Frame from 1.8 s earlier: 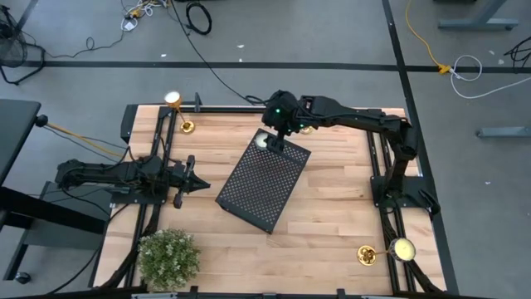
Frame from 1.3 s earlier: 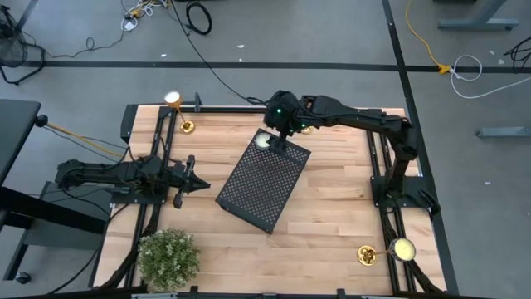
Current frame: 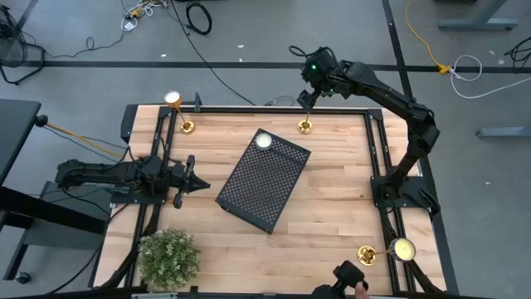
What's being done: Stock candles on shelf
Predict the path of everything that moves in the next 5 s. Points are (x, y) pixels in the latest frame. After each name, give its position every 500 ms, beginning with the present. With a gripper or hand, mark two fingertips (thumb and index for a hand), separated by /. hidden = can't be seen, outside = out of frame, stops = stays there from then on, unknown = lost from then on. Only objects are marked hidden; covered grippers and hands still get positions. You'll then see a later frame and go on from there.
human hand: (359, 283)/(350, 295) (357, 281)/(348, 293) (355, 279)/(346, 292) (353, 277)/(344, 290) (352, 277)/(344, 290) (352, 278)/(345, 290) (353, 280)/(345, 291) (353, 279)/(346, 291) (352, 278)/(345, 291) stops
robot's right gripper: (303, 95)/(316, 81) (304, 98)/(317, 84) (305, 98)/(318, 84) (301, 103)/(314, 90) (303, 109)/(315, 97) (305, 111)/(317, 98) (306, 116)/(318, 104) (306, 116)/(318, 104) (307, 115)/(317, 104) (304, 110)/(312, 101) (304, 110)/(312, 101)

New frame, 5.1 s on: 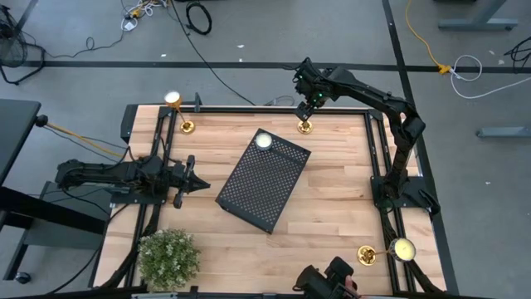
gold candlestick: (308, 115) (308, 115) (307, 115) (310, 114) (315, 114) (319, 113) (319, 111) (316, 115) (309, 127) (295, 156) (284, 182)
human hand: (348, 277)/(341, 289) (349, 277)/(343, 288) (350, 277)/(344, 288) (358, 283)/(351, 293) outside outside outside outside outside outside outside
robot's right gripper: (304, 110)/(312, 102) (306, 108)/(312, 101) (307, 107)/(312, 102) (310, 106)/(315, 100) (318, 106)/(323, 100) (323, 107)/(328, 101) (325, 105)/(329, 98) (322, 105)/(325, 98) (320, 121)/(321, 113) (305, 149)/(305, 141) (292, 177)/(290, 169)

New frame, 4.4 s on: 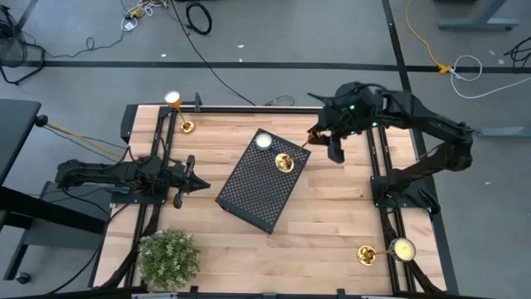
gold candlestick: (297, 149) (285, 181) (283, 188) (281, 195) (279, 200) (275, 198) (274, 198) (274, 198) (270, 196) (265, 193) (262, 190)
robot's right gripper: (308, 143)/(308, 135) (293, 173)/(291, 165) (291, 186)/(288, 178) (290, 189)/(288, 180) (284, 194)/(281, 185) (278, 193)/(276, 184) (280, 194)/(278, 185) (279, 195)/(277, 186) (275, 191)/(273, 182) (271, 186)/(269, 177) (269, 184)/(268, 175)

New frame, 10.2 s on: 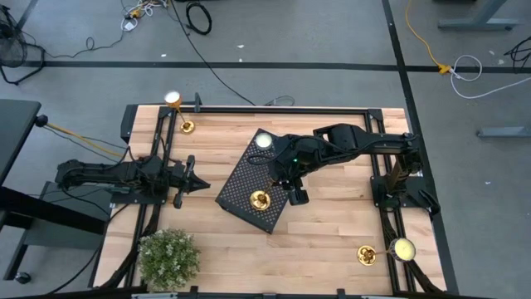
gold candlestick: (267, 191) (267, 191) (267, 193) (267, 193) (267, 195) (268, 199) (270, 199) (269, 199) (268, 199) (263, 201) (263, 202)

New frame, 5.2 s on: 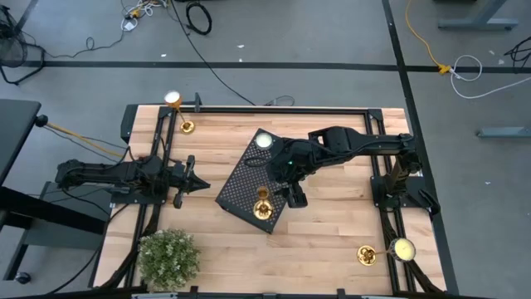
robot's right gripper: (274, 195)/(270, 177) (275, 196)/(270, 177) (275, 197)/(271, 179) (275, 197)/(271, 179) (275, 197)/(270, 179) (275, 197)/(270, 179) (272, 192)/(269, 173) (278, 189)/(274, 170) (282, 174)/(281, 155) (282, 178)/(281, 160) (289, 176)/(288, 158)

